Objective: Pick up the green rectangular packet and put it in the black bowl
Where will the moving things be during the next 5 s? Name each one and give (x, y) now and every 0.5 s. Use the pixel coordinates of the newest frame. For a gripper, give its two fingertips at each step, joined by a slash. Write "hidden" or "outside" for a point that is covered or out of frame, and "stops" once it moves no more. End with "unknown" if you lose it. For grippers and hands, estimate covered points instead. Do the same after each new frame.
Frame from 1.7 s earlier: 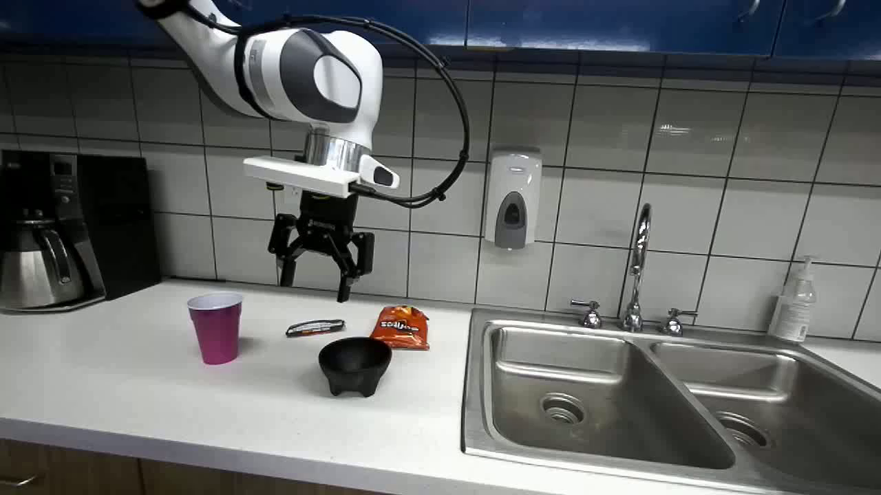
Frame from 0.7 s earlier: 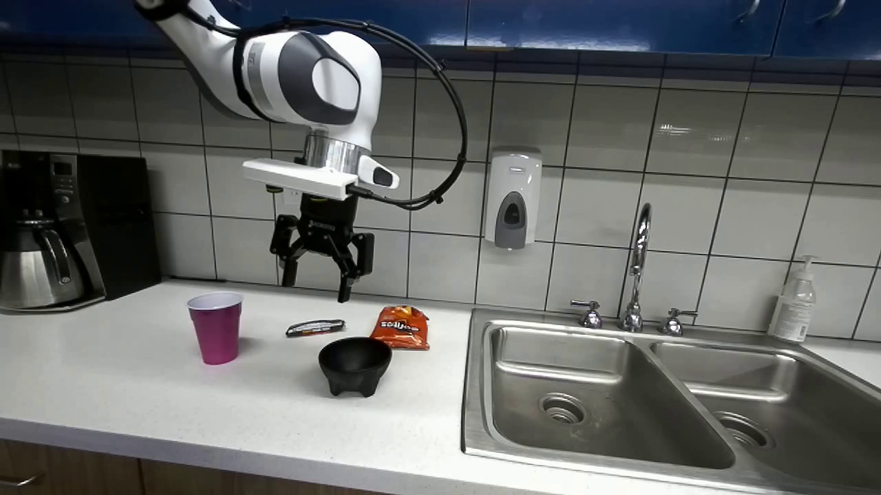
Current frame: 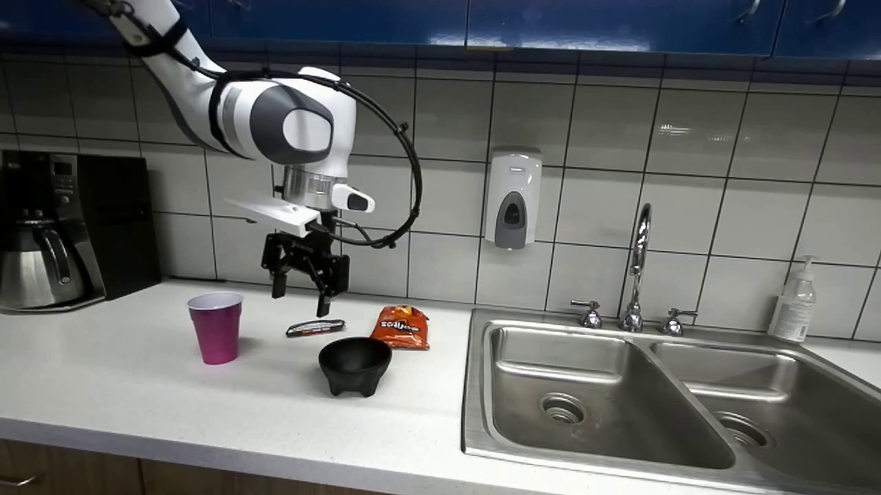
gripper: (322, 315)/(279, 299) (318, 319)/(283, 302) (315, 319)/(286, 302) (318, 320)/(295, 304) (318, 320)/(298, 304) (323, 325)/(307, 309) (324, 325)/(309, 310) (325, 326)/(311, 311) (328, 330)/(314, 316) (326, 332)/(318, 323) (325, 329)/(322, 326)

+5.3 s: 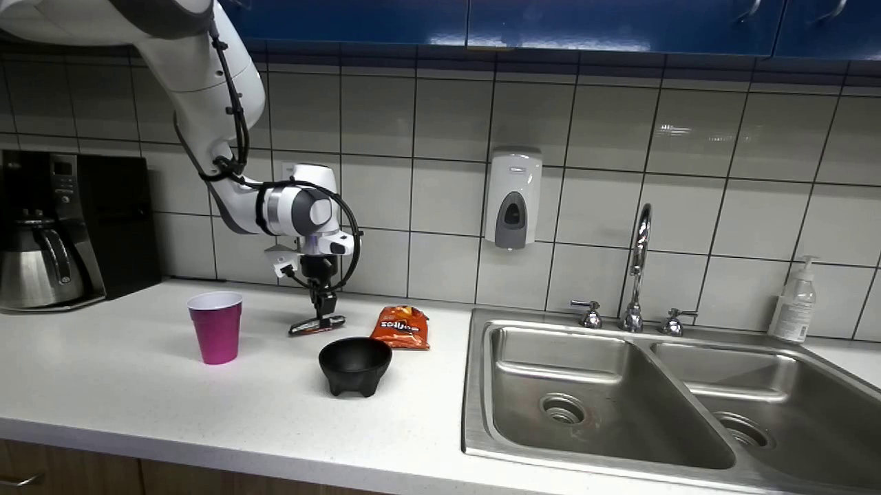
dark wrapped snack bar packet: (317, 325) (318, 309) (320, 300) (326, 300) (331, 300) (332, 302) (334, 311) (334, 324) (332, 338) (332, 346) (339, 359)
gripper: (325, 328)/(322, 325) (327, 310)/(324, 307) (326, 302)/(323, 299) (334, 302)/(332, 299) (340, 303)/(338, 299) (341, 304)/(339, 300) (342, 312)/(339, 308) (342, 329)/(341, 323) (341, 342)/(339, 336) (338, 347)/(337, 341) (339, 354)/(335, 335)

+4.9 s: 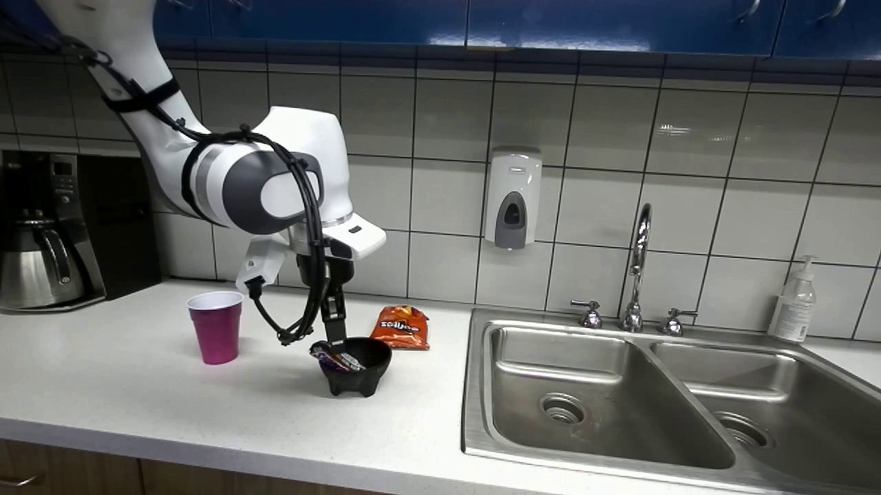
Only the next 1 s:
gripper: (339, 352)/(336, 338) (340, 355)/(333, 324) (326, 325)/(308, 296)

